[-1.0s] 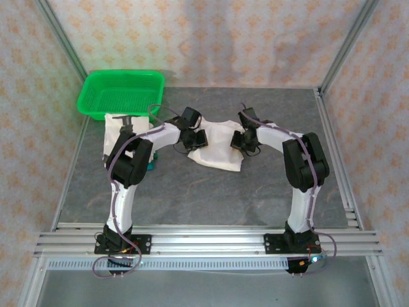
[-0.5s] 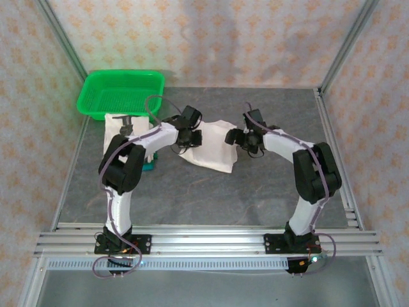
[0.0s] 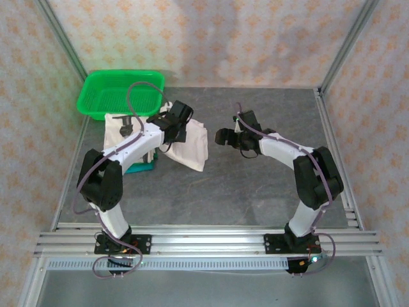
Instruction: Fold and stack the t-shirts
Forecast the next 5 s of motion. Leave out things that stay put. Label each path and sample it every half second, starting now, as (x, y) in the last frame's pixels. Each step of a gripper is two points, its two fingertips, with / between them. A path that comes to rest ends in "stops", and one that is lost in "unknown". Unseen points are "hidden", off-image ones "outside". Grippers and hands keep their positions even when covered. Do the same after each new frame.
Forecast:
plain white folded t-shirt: (185, 143) (159, 141) (144, 136) (138, 131) (134, 131) (131, 135) (130, 139) stops
robot's left gripper: (173, 132)/(174, 133) (147, 126)/(148, 127) (132, 125)/(133, 125) (133, 117)/(134, 117) (122, 116)/(123, 116) (112, 130)/(113, 129) (106, 139)/(108, 138) (88, 139)/(111, 131) (105, 136)/(126, 128) (103, 135)/(124, 124) (125, 128)/(148, 123)
robot's right gripper: (218, 139)/(235, 142) (200, 145)/(216, 144) (170, 151)/(184, 142) (169, 149)/(182, 139) (169, 149)/(182, 140) (169, 149)/(182, 140) (169, 150)/(182, 140) (169, 150)/(182, 141) (169, 149)/(182, 141) (169, 149)/(182, 141) (177, 144)/(191, 137)

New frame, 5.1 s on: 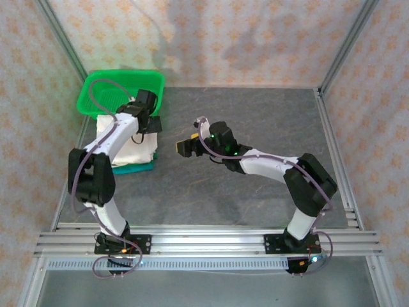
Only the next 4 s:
plain white folded t-shirt: (127, 139) (119, 141) (111, 142) (93, 146) stops
white t-shirt with dark print: (128, 139) (121, 141) (114, 142) (96, 148) (96, 148) (96, 148) (96, 148) hidden hidden
teal folded t-shirt: (131, 148) (124, 148) (118, 149) (100, 155) (100, 155) (100, 155) (100, 155) hidden hidden
robot's left gripper: (129, 130)/(152, 127) (128, 135)/(148, 138) (107, 136)/(129, 141) (90, 140)/(113, 145) (121, 125)/(146, 126) (126, 141)/(151, 143) (121, 145)/(145, 145) (125, 144)/(148, 143) (125, 144)/(148, 143)
robot's right gripper: (177, 144)/(191, 137) (177, 145)/(191, 139) (177, 146)/(191, 139) (178, 146)/(192, 139) (203, 136)/(219, 132) (266, 136)/(288, 141) (285, 141)/(306, 148) (281, 140)/(302, 147) (281, 140)/(302, 147)

